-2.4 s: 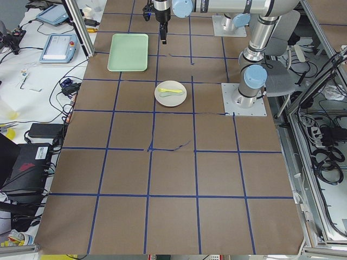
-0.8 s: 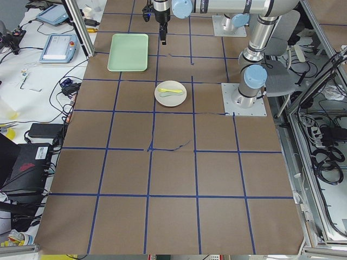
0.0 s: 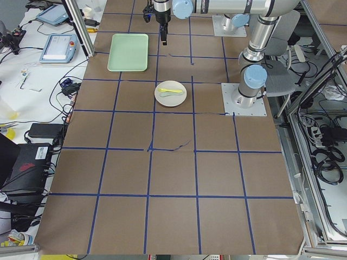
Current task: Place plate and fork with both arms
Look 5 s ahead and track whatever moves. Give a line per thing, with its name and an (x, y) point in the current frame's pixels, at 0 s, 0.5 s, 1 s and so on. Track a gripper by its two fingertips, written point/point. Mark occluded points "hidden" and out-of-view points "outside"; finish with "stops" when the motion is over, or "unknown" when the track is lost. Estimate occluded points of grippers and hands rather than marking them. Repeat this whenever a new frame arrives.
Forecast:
white round plate: (171, 94) (171, 94) (171, 94) (171, 94) (171, 94) (171, 94) (170, 93) (164, 88) (158, 84) (145, 68) (131, 50)
yellow plastic fork: (170, 90) (170, 90) (170, 90) (170, 90) (170, 90) (170, 90) (169, 90) (164, 86) (158, 82) hidden hidden
pale green spoon: (171, 94) (171, 94) (171, 94) (171, 94) (171, 94) (171, 94) (170, 94) (164, 89) (159, 85) hidden hidden
robot's left gripper: (165, 46)/(166, 35) (165, 46)/(166, 35) (164, 49)/(165, 38) (163, 76)/(161, 64) (168, 102)/(166, 89) (173, 111)/(171, 100) (174, 110)/(173, 105) (171, 108)/(171, 107) (159, 97)/(159, 96) (144, 78)/(144, 77) (130, 64)/(130, 63)
robot's right gripper: (164, 2)/outside (164, 2)/outside (164, 3)/outside (164, 5)/outside (165, 7)/outside stops

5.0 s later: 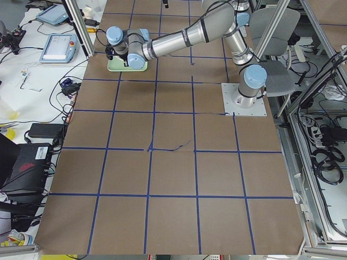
robot's left gripper: (130, 63)/(130, 63) (130, 61)/(130, 60) (133, 61)/(133, 59) (129, 64)/(129, 54) (137, 63)/(137, 52) (146, 63)/(146, 52) (149, 64)/(149, 53) (151, 64)/(151, 54) stops
robot's right gripper: (167, 8)/outside (167, 9)/(168, 0) (167, 9)/(168, 0) (160, 11)/(161, 3) (144, 18)/(146, 11) (134, 28)/(136, 23) (130, 40)/(131, 35) (129, 46)/(130, 42) (131, 49)/(132, 46) stops

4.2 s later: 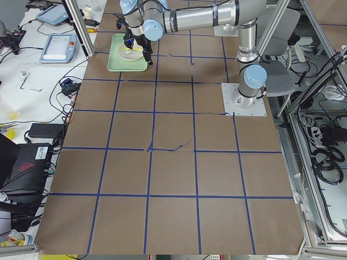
yellow plastic fork: (132, 49) (132, 49) (132, 49) (131, 47) (130, 41) (129, 36) (132, 38) (133, 41) stops
robot's left gripper: (152, 65)/(152, 55) (152, 66)/(152, 55) (153, 66)/(152, 56) (153, 66)/(153, 56) (153, 66)/(153, 56) (153, 66)/(152, 56) (153, 66)/(152, 56) (153, 66)/(152, 56) (151, 64)/(151, 54) (152, 56)/(151, 46) (154, 52)/(153, 42)
robot's right gripper: (131, 50)/(132, 46) (132, 51)/(133, 48) (132, 51)/(133, 48) (132, 50)/(133, 48) (131, 45)/(131, 44) (128, 37)/(129, 36) (133, 38)/(133, 37) (133, 40)/(133, 37) (136, 26)/(136, 19) (153, 6)/outside outside

